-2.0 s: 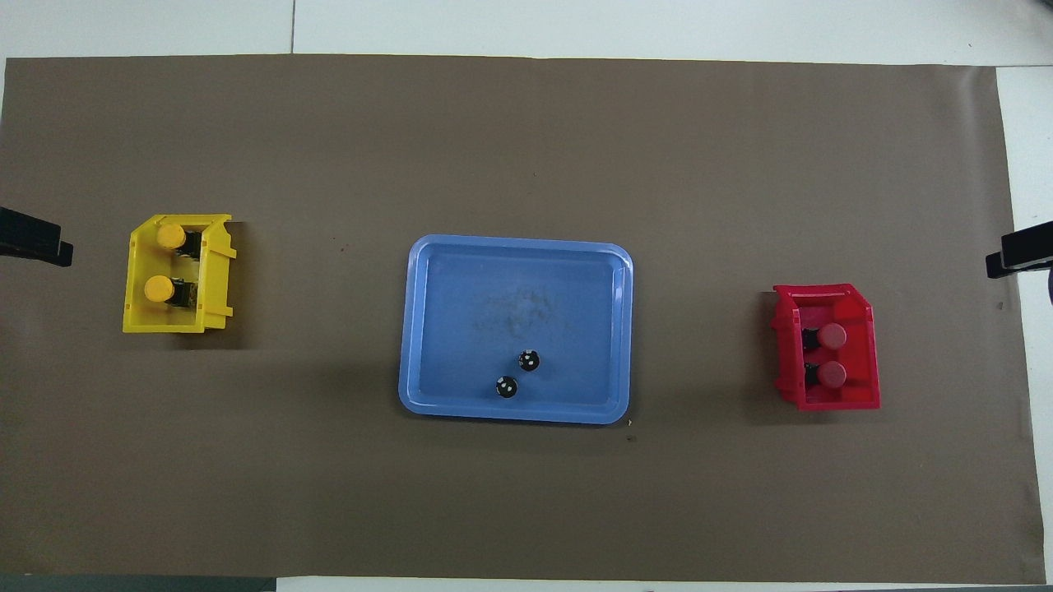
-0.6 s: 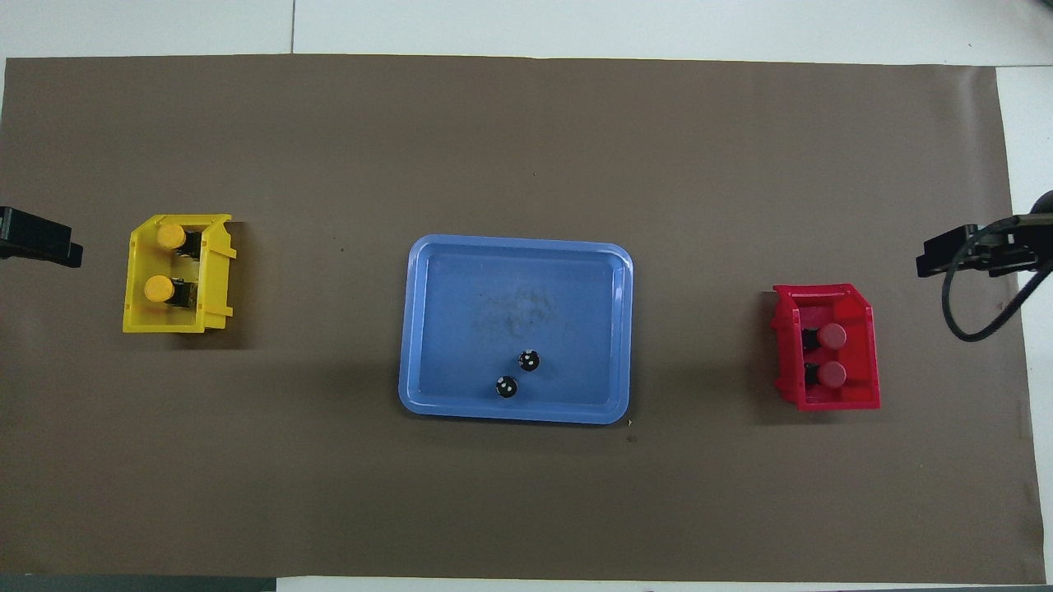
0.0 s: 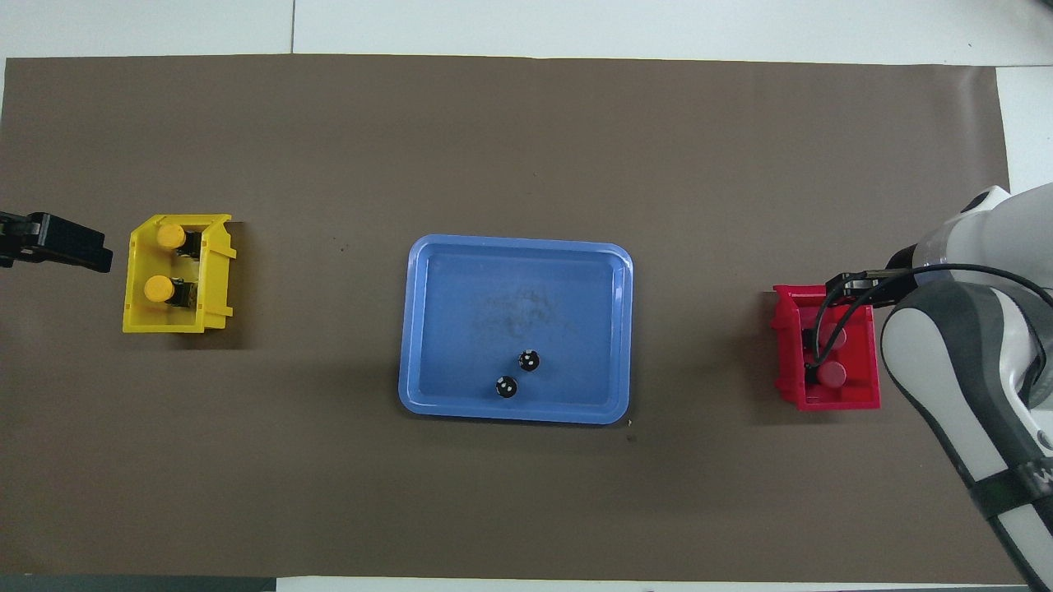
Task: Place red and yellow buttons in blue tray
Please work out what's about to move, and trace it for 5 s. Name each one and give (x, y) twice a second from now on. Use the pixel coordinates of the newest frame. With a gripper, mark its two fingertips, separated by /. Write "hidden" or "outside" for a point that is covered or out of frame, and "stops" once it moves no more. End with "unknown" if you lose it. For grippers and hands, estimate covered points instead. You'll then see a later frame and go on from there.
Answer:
red push button: (826, 337) (826, 337) (826, 337) (826, 337) (832, 328) (798, 277) (704, 250) hidden hidden (525, 291) (525, 291)
robot's left gripper: (99, 259)/(7, 256) (80, 260)/outside (80, 261)/outside (82, 262)/outside (81, 263)/outside (77, 264)/outside (77, 269)/outside (102, 253)/(17, 254) (174, 224)/(116, 225) (173, 221)/(130, 223) (180, 222)/(137, 224)
robot's right gripper: (871, 299)/(828, 299) (849, 319)/(810, 319) (845, 332)/(806, 332) (839, 336)/(806, 337) (840, 330)/(813, 331) (864, 271)/(832, 273) (627, 249)/(595, 245) (524, 290)/(497, 286) (533, 292)/(506, 288) (587, 266)/(521, 255) (856, 292)/(780, 292)

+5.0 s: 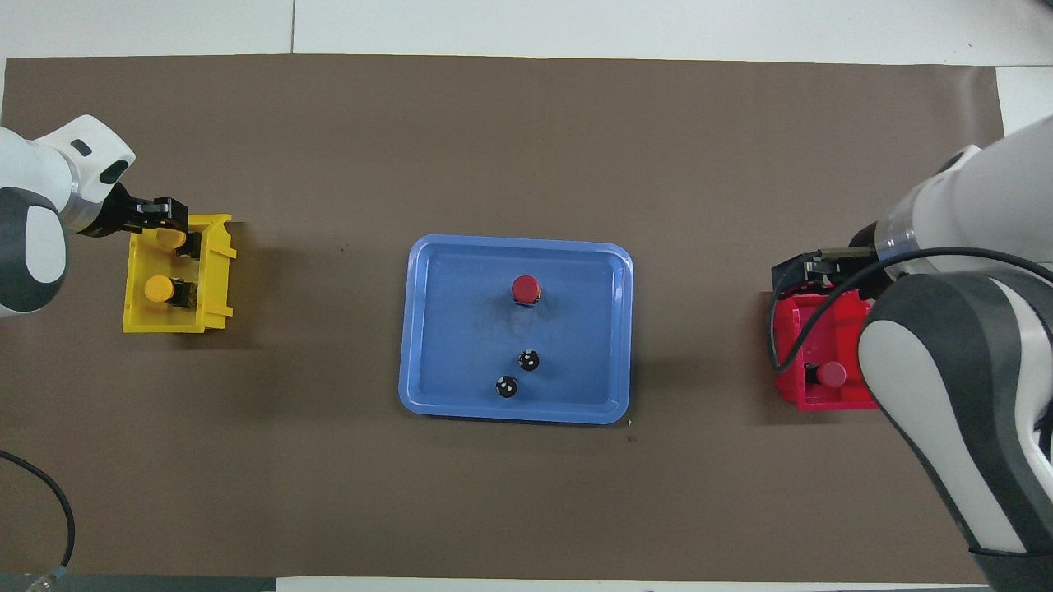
red push button: (826, 375) (826, 375) (826, 375) (826, 375) (826, 375) (828, 371) (834, 336) (780, 260) (618, 251) (590, 283) (591, 292)
yellow push button: (178, 240) (177, 240) (181, 236) (243, 237) (436, 297) (473, 304) (476, 299) stops
robot's left gripper: (179, 222)/(136, 224) (185, 227)/(153, 228) (153, 217)/(124, 218) (271, 219)/(240, 224) (447, 282)/(420, 288) (475, 285)/(449, 291) (478, 281)/(452, 287) (490, 287)/(430, 301) (417, 294)/(346, 300) (184, 248)/(105, 250) (124, 245)/(44, 246)
robot's right gripper: (849, 287)/(774, 287) (880, 334)/(826, 338) (854, 352)/(808, 356) (847, 361)/(807, 365) (844, 368)/(810, 371) (834, 371)/(812, 373) (861, 335)/(836, 338) (805, 245)/(776, 245) (633, 247)/(607, 244) (605, 284)/(582, 282) (606, 293)/(582, 290)

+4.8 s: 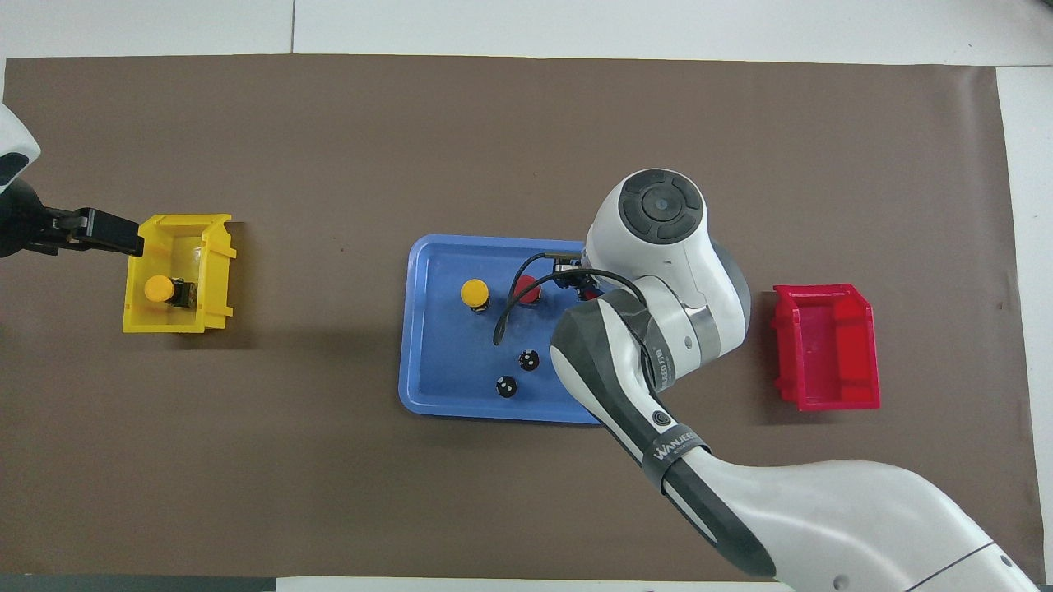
yellow push button: (168, 291) (168, 291) (168, 291) (168, 291) (168, 291) (168, 291) (168, 291) (133, 278) (321, 288) (406, 294) (425, 291)
robot's left gripper: (128, 245)/(48, 245) (133, 242)/(57, 244) (163, 241)/(112, 244) (174, 267)/(126, 270) (181, 287)/(133, 290) (174, 284)/(135, 287) (168, 287)/(140, 290) (126, 274)/(94, 276) (324, 273)/(291, 277) (419, 286)/(390, 289) (431, 280)/(405, 283)
robot's right gripper: (604, 291)/(582, 288) (619, 282)/(573, 277) (799, 219)/(723, 203) (978, 237)/(884, 222) outside/(997, 249) outside/(987, 276) outside/(981, 276) outside/(968, 277) stops

